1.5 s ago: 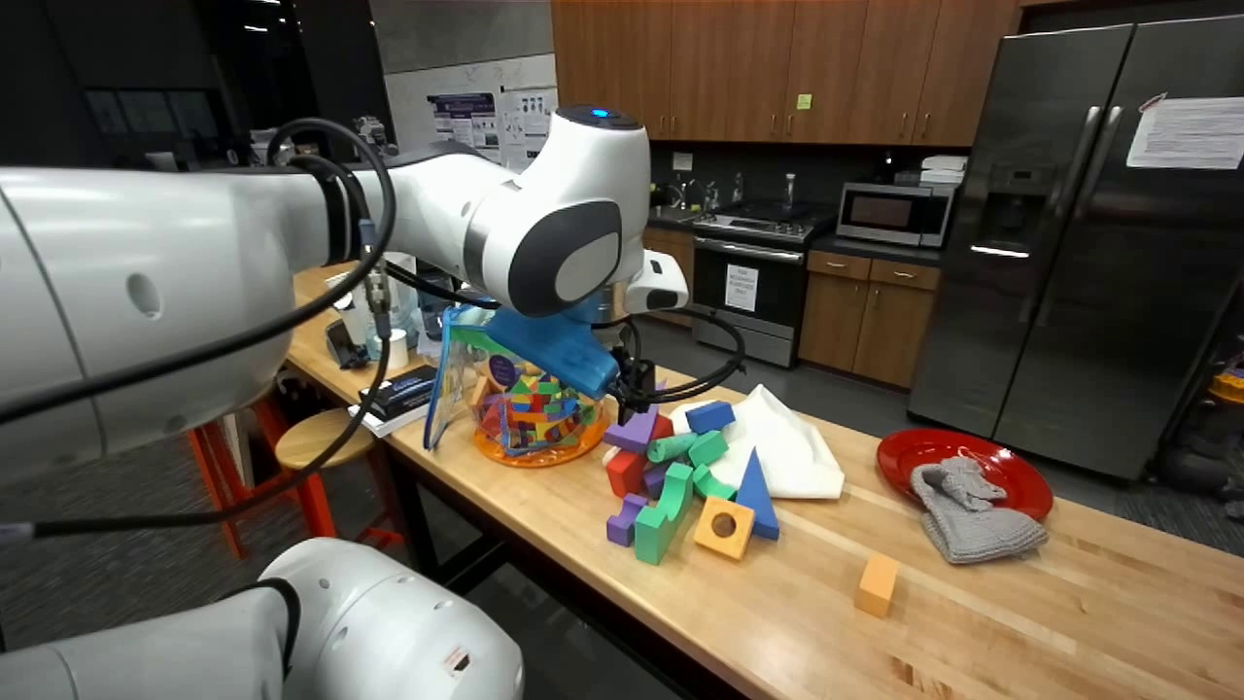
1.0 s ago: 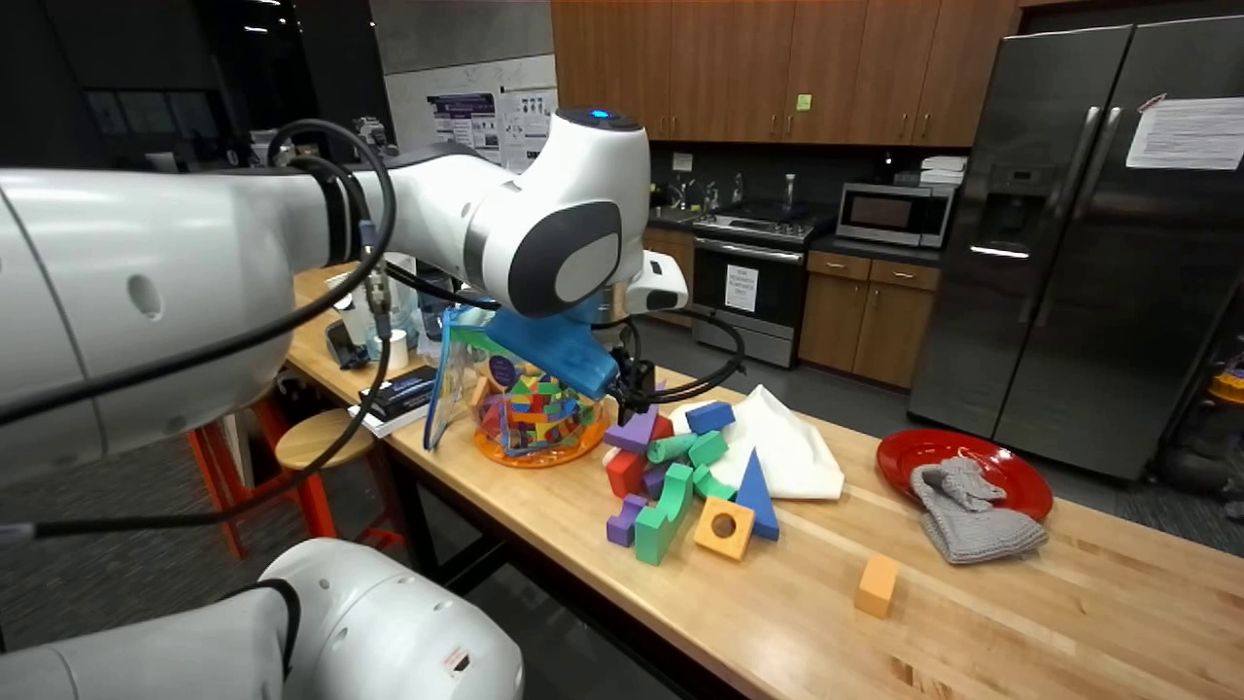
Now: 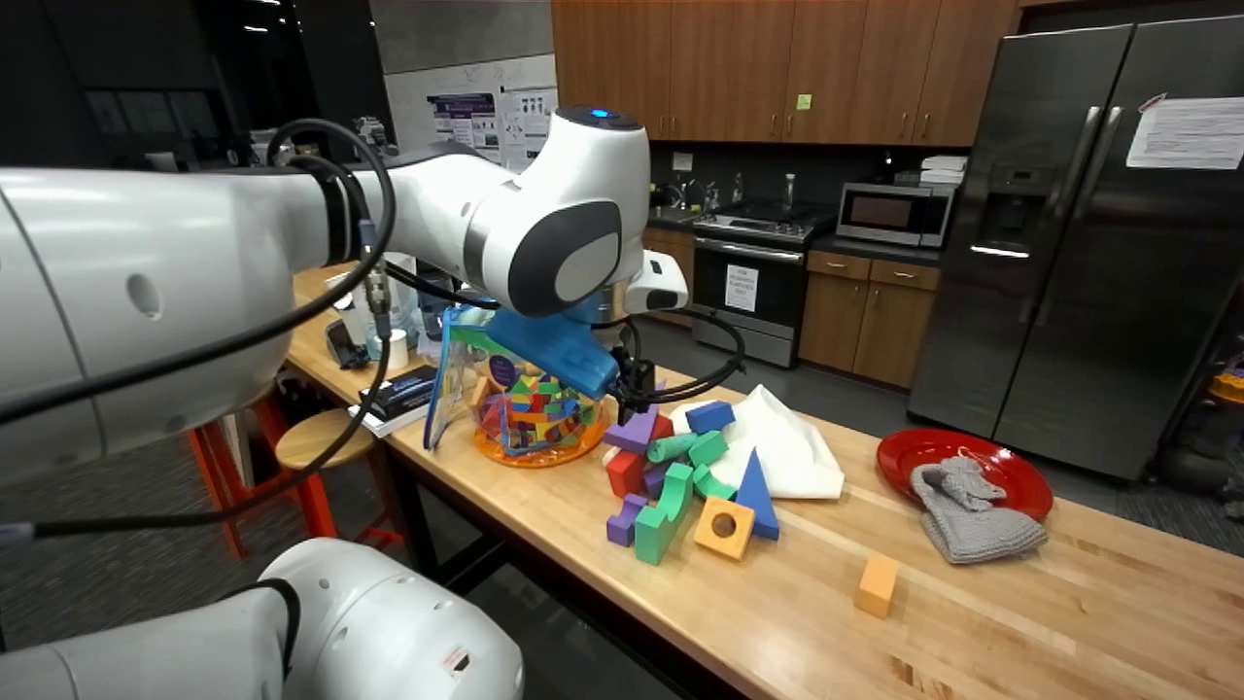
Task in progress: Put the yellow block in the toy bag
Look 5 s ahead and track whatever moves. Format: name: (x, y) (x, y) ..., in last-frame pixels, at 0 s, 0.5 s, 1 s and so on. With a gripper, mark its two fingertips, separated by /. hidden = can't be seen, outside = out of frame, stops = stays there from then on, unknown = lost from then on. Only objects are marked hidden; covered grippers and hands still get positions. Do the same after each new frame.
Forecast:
gripper: (624, 422)/(571, 390) (622, 422)/(569, 390) (620, 423)/(566, 393) (620, 423)/(564, 394) (620, 423)/(564, 395) (621, 421)/(564, 394) (643, 387)/(587, 366) (669, 360)/(612, 349) (688, 358)/(632, 349) (689, 359)/(632, 350) (749, 376)/(688, 366)

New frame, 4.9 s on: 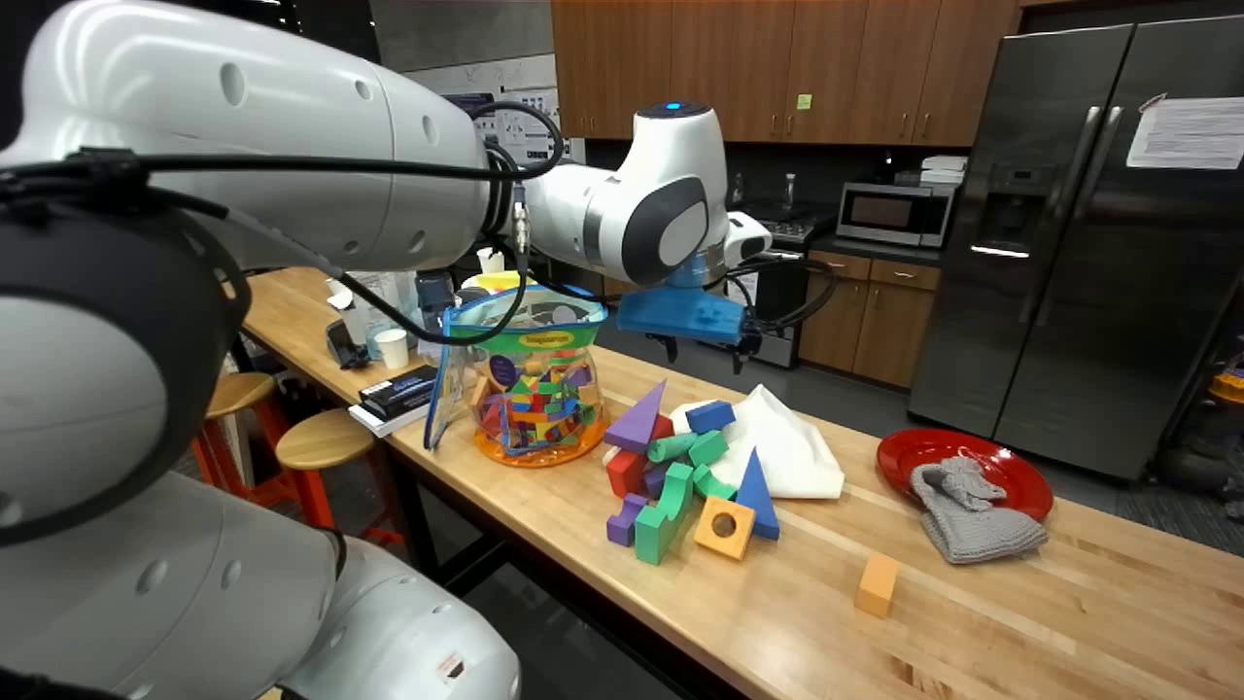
gripper: (739, 372)/(679, 363) (816, 419)/(747, 404) (888, 472)/(809, 444) (926, 515)/(841, 480) stops

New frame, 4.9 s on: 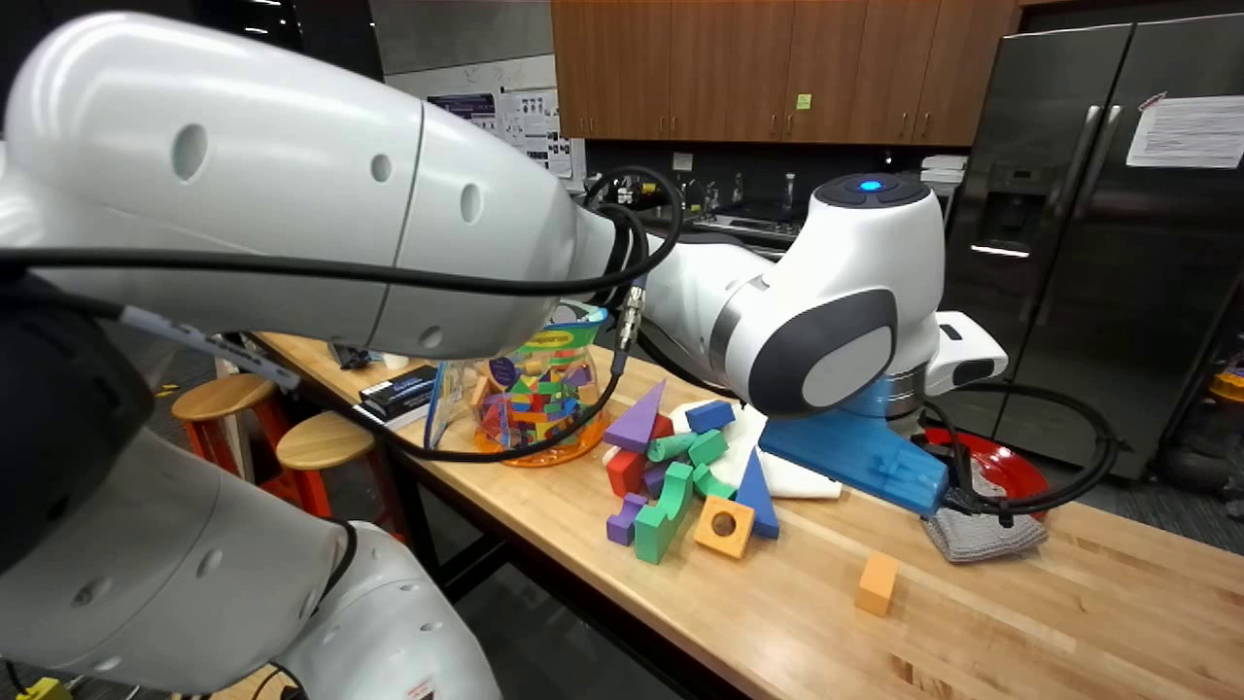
gripper: (926, 514)/(841, 480) (926, 513)/(840, 479) (969, 484)/(879, 455) (972, 496)/(886, 470) (978, 534)/(895, 504) (970, 574)/(891, 539) (967, 579)/(888, 544) (967, 580)/(888, 545) (972, 617)/(890, 577) (954, 593)/(876, 557) (915, 555)/(844, 527)

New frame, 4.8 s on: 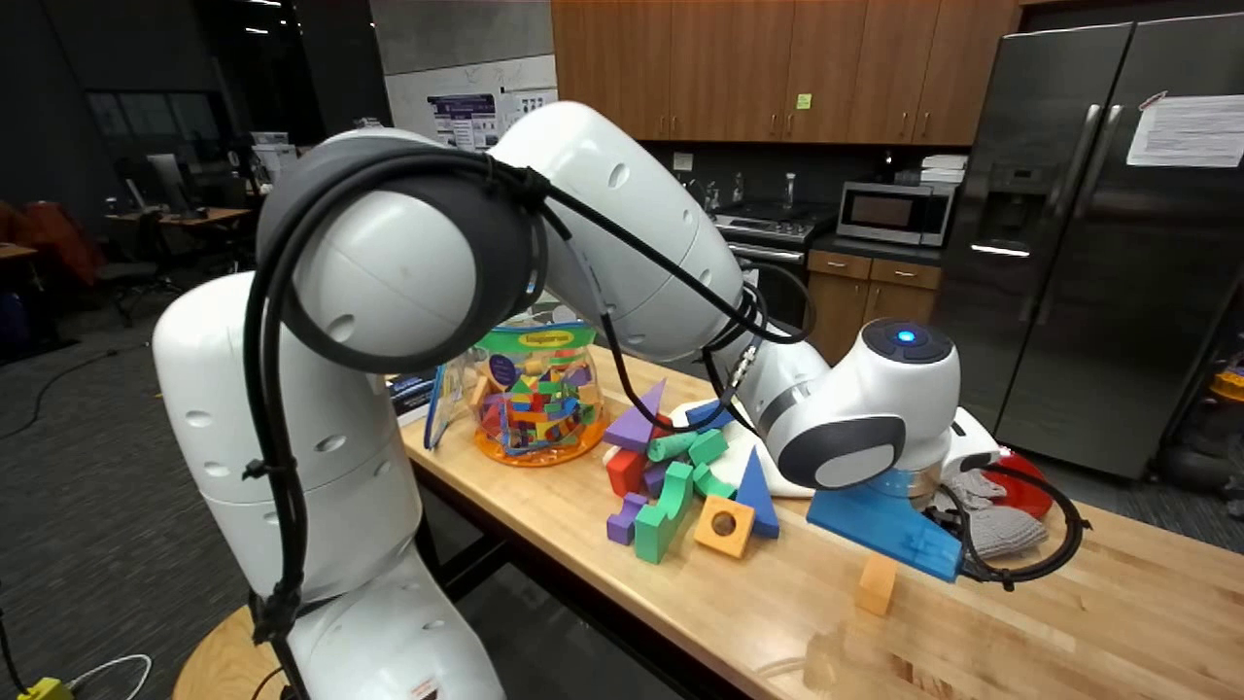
yellow-orange rectangular block: (877, 583) (875, 583) (874, 583) (873, 584) (873, 585) (870, 582) (874, 582) (885, 551) (885, 490) (842, 409) (795, 337)
gripper: (928, 560)/(855, 529) (902, 574)/(831, 549) (925, 598)/(851, 578) (915, 594)/(844, 578) (905, 601)/(837, 584) (890, 592)/(847, 581) (888, 590)/(858, 582) (903, 586)/(872, 580) (905, 491)/(875, 491) (864, 404)/(837, 408) (806, 331)/(783, 338)

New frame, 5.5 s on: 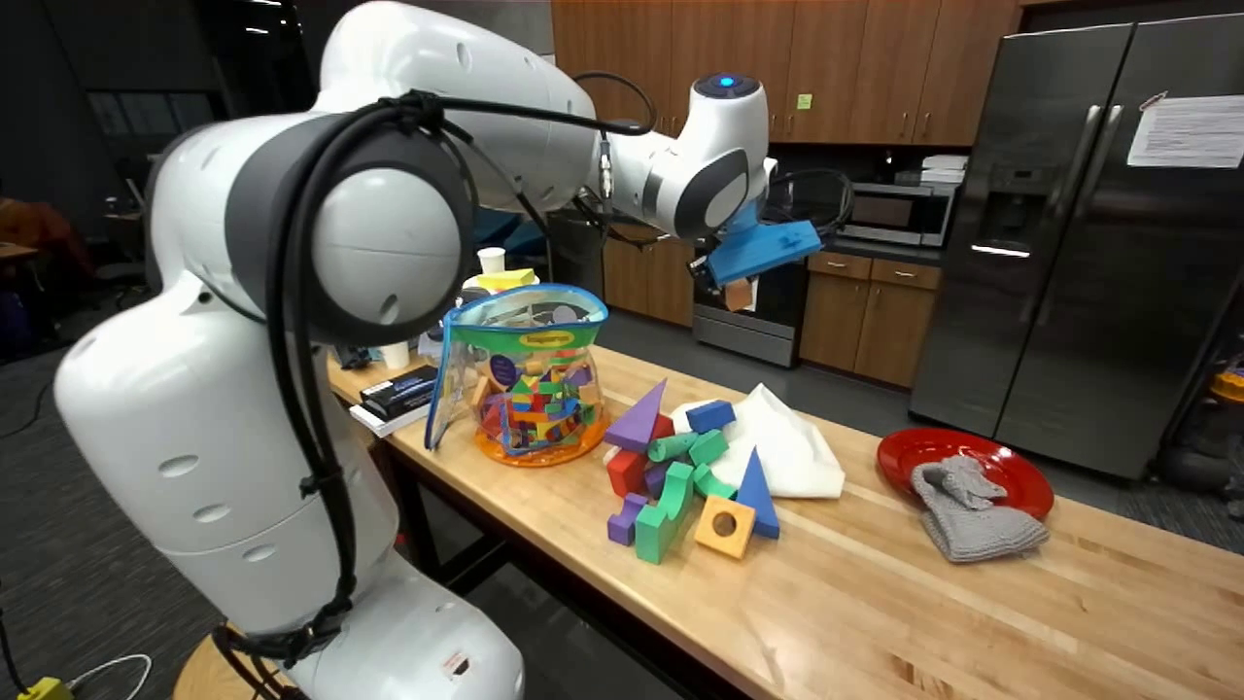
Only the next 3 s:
yellow-orange rectangular block: (739, 292) (666, 249) (597, 243) (558, 254) (529, 269) (525, 300) (533, 334)
gripper: (743, 293)/(722, 300) (672, 249)/(652, 257) (600, 247)/(582, 256) (557, 256)/(539, 265) (529, 272)/(512, 281) (530, 302)/(513, 310) (543, 324)/(518, 337)

